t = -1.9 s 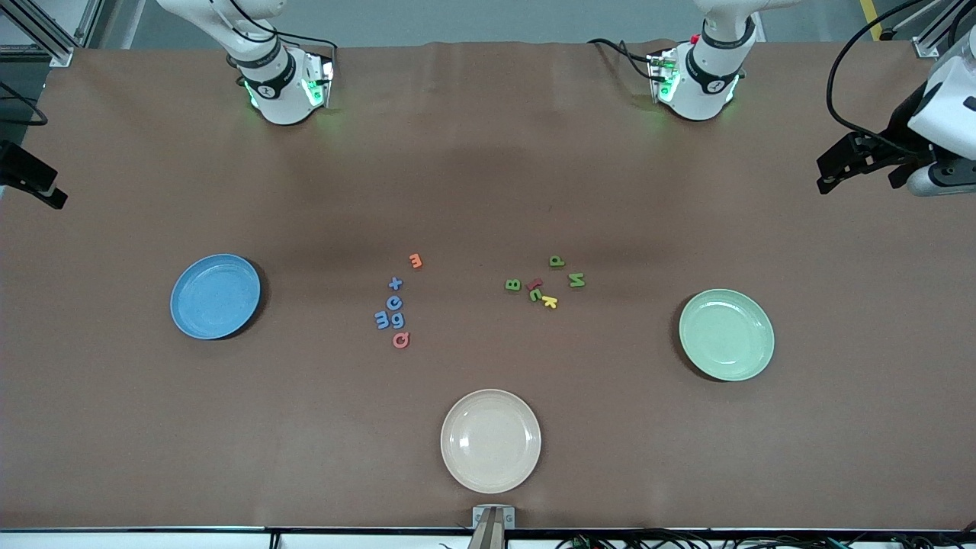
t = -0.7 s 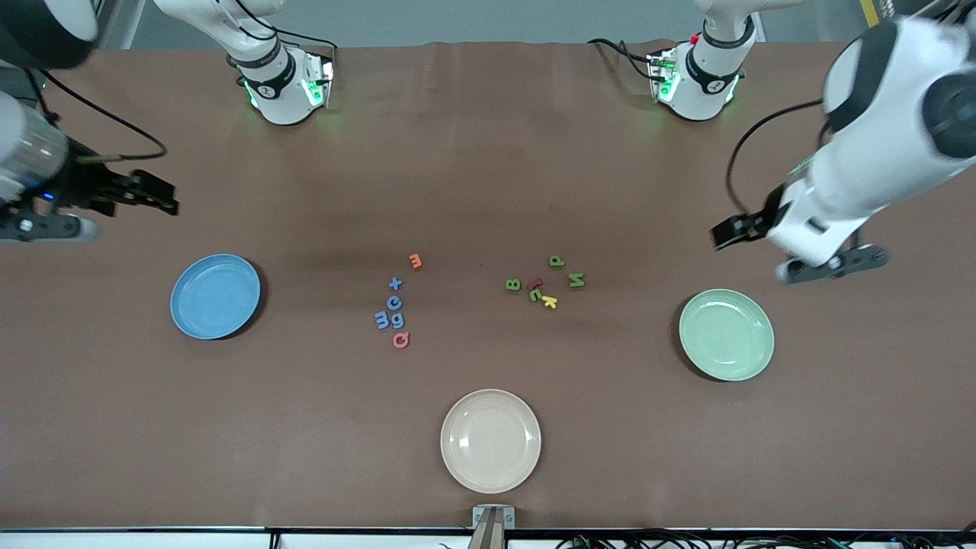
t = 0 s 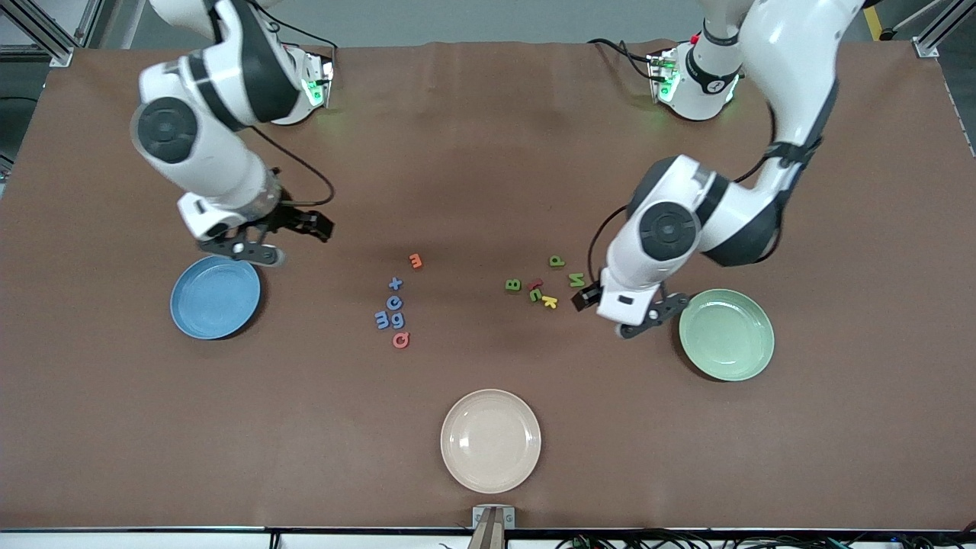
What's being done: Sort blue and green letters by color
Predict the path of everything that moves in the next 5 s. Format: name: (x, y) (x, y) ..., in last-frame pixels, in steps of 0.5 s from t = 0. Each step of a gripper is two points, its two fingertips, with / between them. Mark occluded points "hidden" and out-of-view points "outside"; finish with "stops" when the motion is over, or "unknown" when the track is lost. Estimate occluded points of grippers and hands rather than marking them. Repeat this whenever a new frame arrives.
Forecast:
blue letter x: (395, 284) (395, 284) (395, 284) (395, 284) (395, 284) (395, 284) (395, 284) (395, 284) (395, 281) (381, 265) (267, 250)
green letter U: (535, 294) (535, 294) hidden hidden hidden hidden hidden hidden hidden hidden (723, 329)
robot's left gripper: (584, 304)/(622, 283) (543, 305)/(571, 283) (529, 301)/(552, 283) (530, 303)/(551, 286) (526, 302)/(547, 286) (530, 299)/(539, 293) (535, 307)/(544, 300) (587, 310)/(597, 303) (692, 325)/(703, 319) (738, 326)/(749, 322) (724, 332)/(743, 326)
robot's right gripper: (281, 228)/(327, 237) (341, 236)/(382, 250) (362, 259)/(398, 271) (370, 270)/(401, 281) (372, 275)/(401, 285) (375, 279)/(403, 288) (378, 281)/(404, 290) (385, 283)/(402, 288) (389, 283)/(399, 286) (377, 265)/(387, 268) (270, 253)/(281, 253)

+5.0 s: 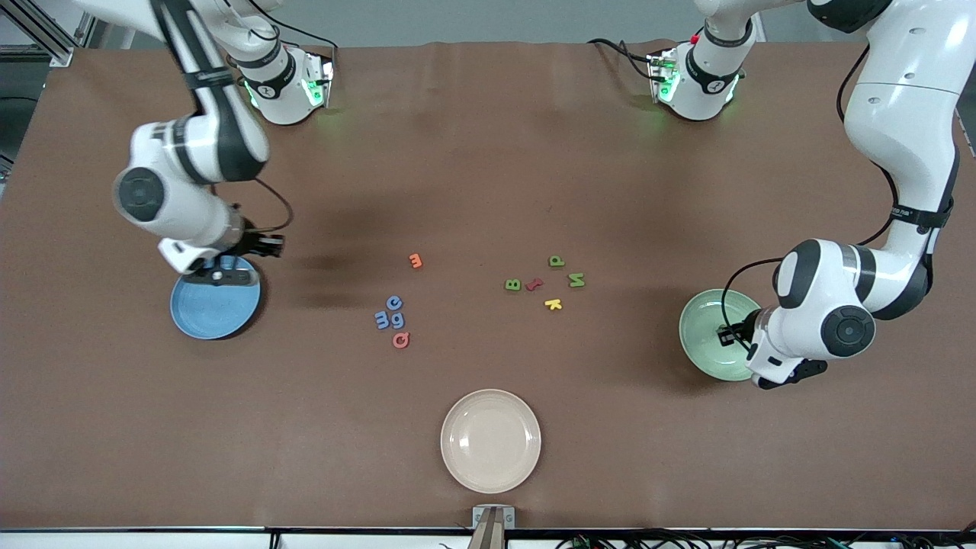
blue letter x: (267, 250) (226, 260) (189, 271) (198, 279) (205, 279) stops
green letter N: (576, 279) (576, 279) (576, 279) hidden hidden hidden hidden hidden (732, 320) stops
robot's left gripper: (724, 332)/(743, 326) (641, 326)/(676, 312) (580, 297)/(604, 282) (561, 289)/(587, 280) (566, 284)/(590, 277) (569, 284)/(582, 280) (588, 300)/(602, 295) (694, 326)/(709, 322) (736, 324)/(751, 321) (717, 326)/(754, 317) (631, 309)/(669, 294)
robot's right gripper: (269, 253)/(280, 253) (188, 255)/(198, 253) (185, 270)/(195, 268) (195, 279)/(205, 278) (196, 280)/(212, 277) (197, 278)/(231, 274) (250, 276)/(286, 278) (317, 270)/(352, 278) (364, 282)/(397, 292) (378, 293)/(410, 303) (384, 295)/(407, 302)

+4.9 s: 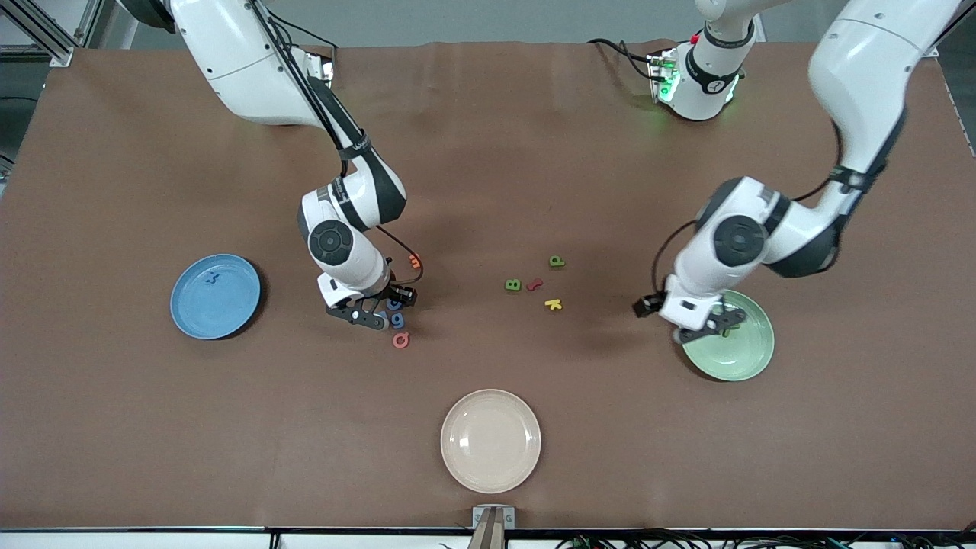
blue letter c: (393, 302) (393, 302) (393, 302) (384, 290) (331, 274) (247, 274) (215, 276) (219, 279) (225, 279) (230, 278) hidden
green letter P: (557, 261) hidden hidden hidden hidden hidden hidden hidden hidden hidden (724, 342)
robot's left gripper: (645, 313)/(683, 299) (575, 282)/(607, 265) (546, 268)/(572, 255) (545, 267)/(568, 255) (548, 269)/(567, 260) (548, 269)/(564, 261) (550, 268)/(562, 262) (566, 288)/(578, 282) (660, 320)/(674, 314) (737, 329)/(751, 324) (722, 331)/(758, 318)
robot's right gripper: (383, 294)/(408, 302) (386, 297)/(404, 302) (389, 298)/(402, 302) (388, 288)/(402, 292) (333, 263)/(347, 265) (237, 271)/(251, 270) (205, 274)/(219, 272) (217, 277)/(230, 274) (220, 277)/(236, 274) (218, 277)/(254, 274) (260, 271)/(294, 284)

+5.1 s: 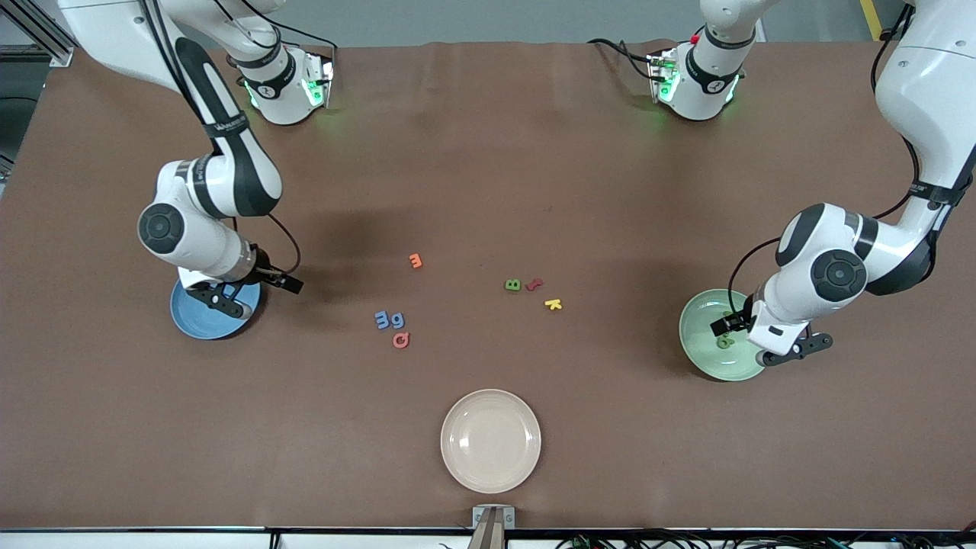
robot's left gripper: (720, 330)/(759, 317) (654, 318)/(693, 303) (577, 296)/(605, 274) (540, 294)/(556, 266) (511, 295)/(523, 269) (512, 294)/(519, 276) (523, 303)/(527, 292) (590, 305)/(598, 294) (687, 315)/(697, 306) (734, 322)/(744, 314) (730, 335)/(739, 328)
robot's right gripper: (266, 271)/(299, 288) (314, 271)/(328, 306) (367, 285)/(377, 321) (372, 299)/(383, 335) (373, 301)/(384, 334) (376, 305)/(385, 332) (377, 306)/(386, 331) (381, 310)/(387, 328) (380, 312)/(386, 327) (355, 292)/(364, 307) (262, 284)/(276, 295)

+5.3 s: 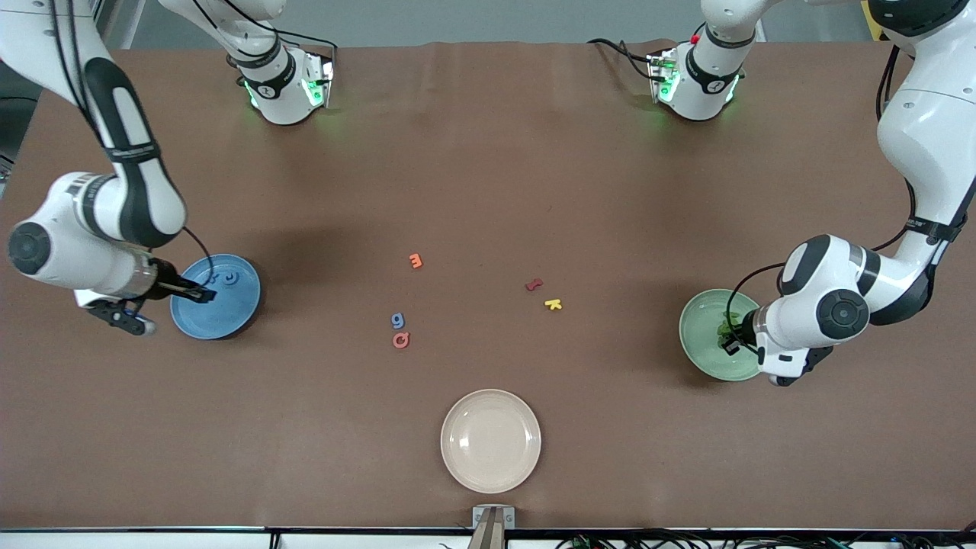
robot's left gripper: (729, 338)/(738, 331) (726, 340)/(739, 330) (725, 358)/(758, 335) (749, 367)/(789, 346) (761, 344)/(809, 323) (758, 318)/(810, 299) (798, 283)/(852, 263) (831, 230)/(890, 217) (812, 190)/(873, 181) stops
robot's right gripper: (197, 289)/(211, 295) (184, 295)/(199, 299) (194, 300)/(208, 304) (189, 296)/(219, 303) (219, 293)/(257, 295) (294, 295)/(333, 289) (342, 306)/(382, 297) (369, 320)/(407, 309) (380, 321)/(409, 313) (387, 320)/(410, 313) (393, 321)/(404, 318)

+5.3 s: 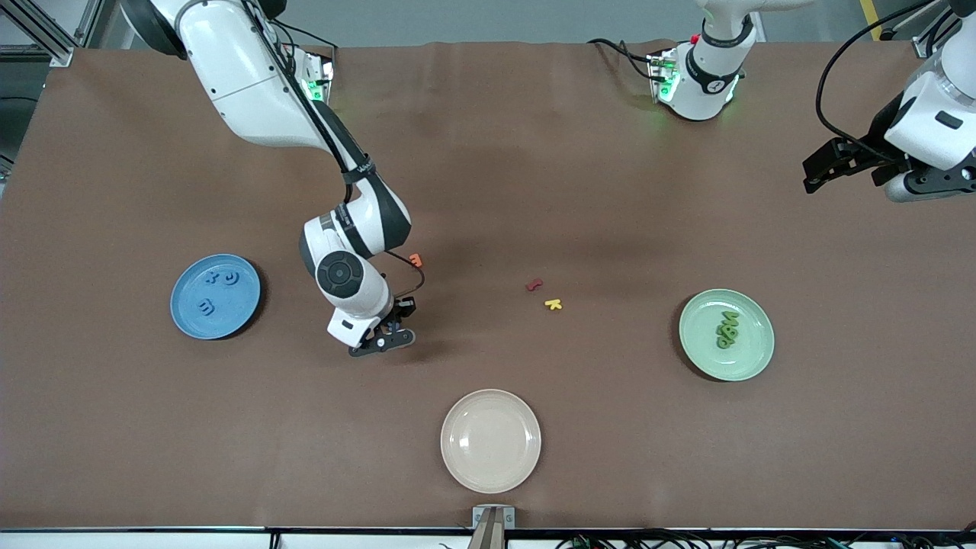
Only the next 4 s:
blue letter g: hidden (317, 300) (242, 295) (220, 297) (221, 302) (229, 305) stops
robot's right gripper: (388, 322)/(399, 319) (331, 304)/(343, 300) (235, 293)/(246, 288) (202, 299)/(213, 294) (218, 305)/(228, 300) (216, 307)/(235, 298) (189, 292)/(226, 280) (132, 224)/(181, 219) (37, 171)/(97, 172)

